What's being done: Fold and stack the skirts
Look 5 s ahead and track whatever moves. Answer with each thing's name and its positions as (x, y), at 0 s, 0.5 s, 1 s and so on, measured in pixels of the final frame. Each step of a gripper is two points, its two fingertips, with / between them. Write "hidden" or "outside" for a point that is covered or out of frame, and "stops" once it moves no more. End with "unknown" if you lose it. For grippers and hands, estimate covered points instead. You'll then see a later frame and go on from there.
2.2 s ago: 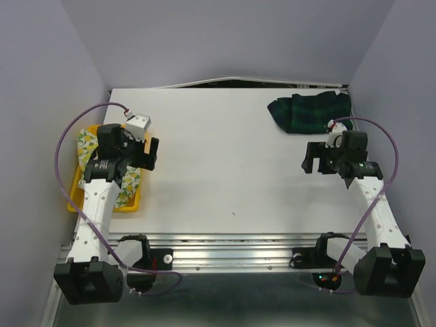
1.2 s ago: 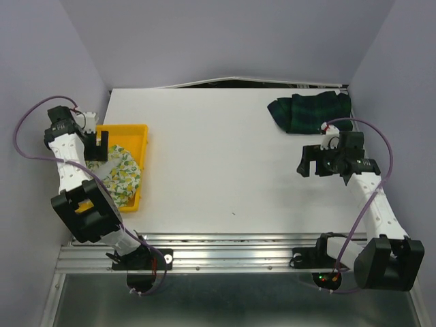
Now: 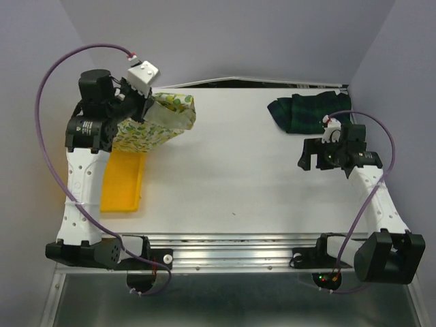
lemon-print skirt: (153, 123) (196, 174) (217, 189) (217, 189) (217, 189) (217, 188) (230, 191) (240, 196) stops
robot's left gripper: (154, 101)/(154, 101) (222, 182)/(222, 182) (236, 175)/(240, 195) (163, 133)/(178, 144) (154, 155)/(171, 161) (153, 153)/(170, 160) (186, 173)/(194, 188) (189, 203)/(190, 211) (195, 135)/(204, 148) (208, 142)/(211, 155) (213, 155)/(214, 164)
robot's right gripper: (299, 163)/(319, 161) (298, 161)/(318, 160) (290, 158)/(307, 156) (257, 158)/(268, 153) (203, 182)/(211, 171) (212, 165)/(212, 165) (228, 144)/(228, 144) (247, 175)/(247, 175) (252, 163)/(252, 163) stops

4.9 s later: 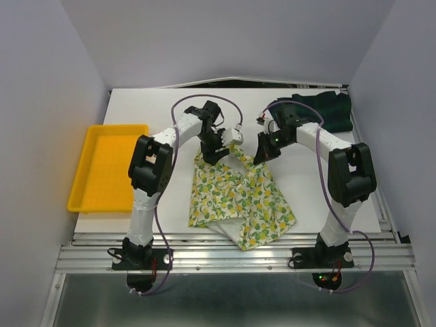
lemon-print skirt: (240, 198) (236, 195) (233, 193) (240, 200) (242, 202) (242, 202) (246, 198) (239, 165) (221, 108) (233, 163) (233, 163)
robot's left gripper: (213, 153)/(215, 165) (202, 162)/(202, 162) (178, 157)/(178, 157) (186, 177)/(186, 177) (197, 181)/(197, 181) (198, 181)/(198, 181) (195, 178)/(195, 178) (185, 154)/(185, 154) (180, 97)/(180, 97) (191, 187)/(190, 206) (195, 180)/(199, 192)
robot's right gripper: (254, 163)/(254, 163) (256, 163)/(256, 163) (270, 163)/(270, 163) (271, 158)/(279, 157) (253, 157)/(257, 154) (245, 170)/(258, 158) (266, 152)/(267, 151) (269, 127)/(269, 127) (282, 82)/(282, 82) (273, 178)/(283, 164) (283, 184)/(293, 177)

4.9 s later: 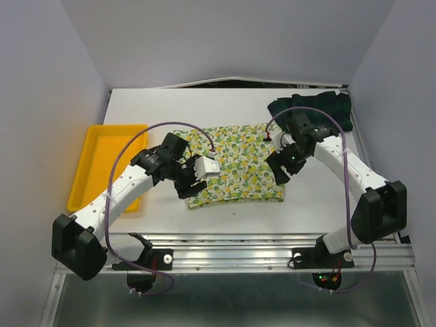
lemon-print skirt: (233, 163) (233, 163) (233, 163) (233, 163) (232, 162) (230, 161) (227, 164) (224, 168) (241, 162) (239, 167) (229, 178)
robot's left gripper: (195, 179)/(198, 195) (195, 186)/(199, 198) (208, 188)/(209, 197) (208, 190)/(209, 203) (207, 192)/(208, 195) (202, 185)/(202, 185) (198, 192)/(200, 208) (183, 184)/(189, 192) (191, 157)/(198, 167) (181, 141)/(191, 152) (177, 140)/(188, 148)
robot's right gripper: (277, 183)/(287, 172) (286, 185)/(296, 181) (278, 196)/(289, 194) (279, 195)/(288, 194) (277, 193)/(286, 193) (276, 193)/(283, 193) (272, 190)/(276, 190) (266, 197)/(266, 197) (272, 157)/(274, 157) (290, 165)/(290, 164) (264, 214)/(264, 213)

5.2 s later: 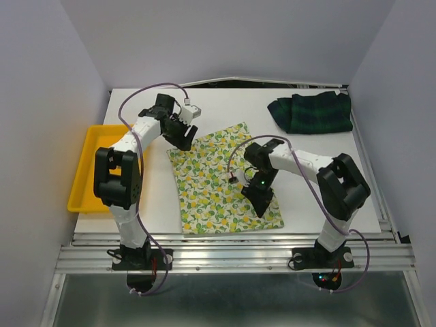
lemon-print skirt: (223, 184) (223, 184) (222, 185) (219, 198) (219, 198) (219, 198) (219, 198) (219, 198) (220, 197) (221, 183) (221, 162)
robot's left gripper: (180, 141)/(190, 149) (191, 144)/(199, 151) (204, 150)/(210, 157) (212, 158)/(219, 166) (193, 125)/(202, 135) (181, 128)/(190, 137) (179, 142)/(185, 149) (179, 150)/(181, 153) (179, 150)/(181, 153) (181, 150)/(181, 150) (180, 116)/(180, 116)
robot's right gripper: (259, 217)/(259, 216) (258, 155)/(258, 155) (260, 191)/(260, 191) (255, 200)/(257, 197) (257, 132)/(261, 128) (252, 142)/(257, 137) (254, 143)/(256, 140) (254, 137)/(260, 130) (256, 147)/(260, 140) (259, 137)/(259, 137) (266, 105)/(266, 105)

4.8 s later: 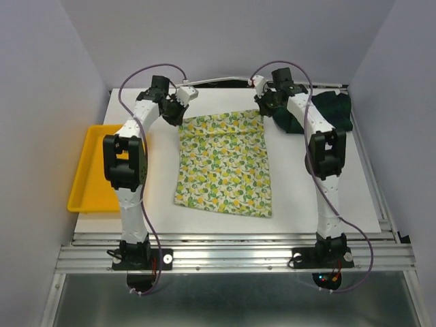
lemon-print skirt: (223, 165) (218, 157) (218, 170) (217, 173) (217, 181) (217, 184) (217, 184) (218, 181) (231, 185) stops
robot's left gripper: (181, 123)/(181, 123) (175, 131)/(175, 131) (177, 168)/(177, 168) (172, 154)/(172, 154) (169, 174)/(169, 174) (169, 190)/(171, 204) (173, 190)/(174, 195) (183, 205)/(183, 206) (229, 217)/(228, 225) (221, 177)/(224, 185) (213, 178)/(217, 186)
robot's right gripper: (263, 113)/(263, 113) (267, 115)/(267, 115) (263, 160)/(263, 160) (261, 146)/(261, 146) (260, 177)/(260, 177) (258, 184)/(263, 174) (250, 192)/(255, 186) (252, 182)/(256, 178) (248, 148)/(254, 144) (272, 144)/(283, 142) (263, 163)/(271, 164)

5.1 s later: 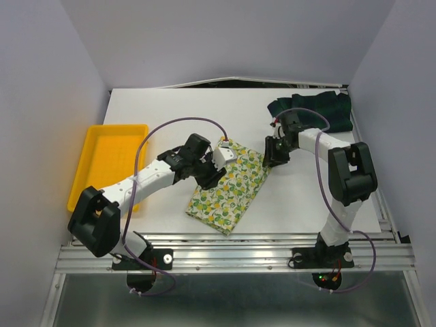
lemon-print skirt: (230, 186) (228, 187) (228, 183) (232, 173) (235, 168) (235, 168) (235, 168) (235, 167) (233, 163) stops
robot's left gripper: (213, 178)/(217, 186) (211, 183)/(214, 190) (205, 194)/(208, 200) (208, 190)/(211, 200) (214, 184)/(219, 195) (218, 190)/(220, 206) (220, 190)/(223, 205) (223, 189)/(226, 207) (226, 189)/(228, 208) (229, 189)/(231, 205) (228, 190)/(231, 203)
robot's right gripper: (263, 165)/(269, 166) (267, 168)/(267, 168) (266, 167)/(266, 167) (253, 140)/(263, 140) (258, 166)/(273, 168) (253, 181)/(264, 185) (254, 197)/(263, 203) (256, 201)/(256, 201) (251, 195)/(251, 195) (249, 191)/(249, 191) (248, 186)/(248, 186)

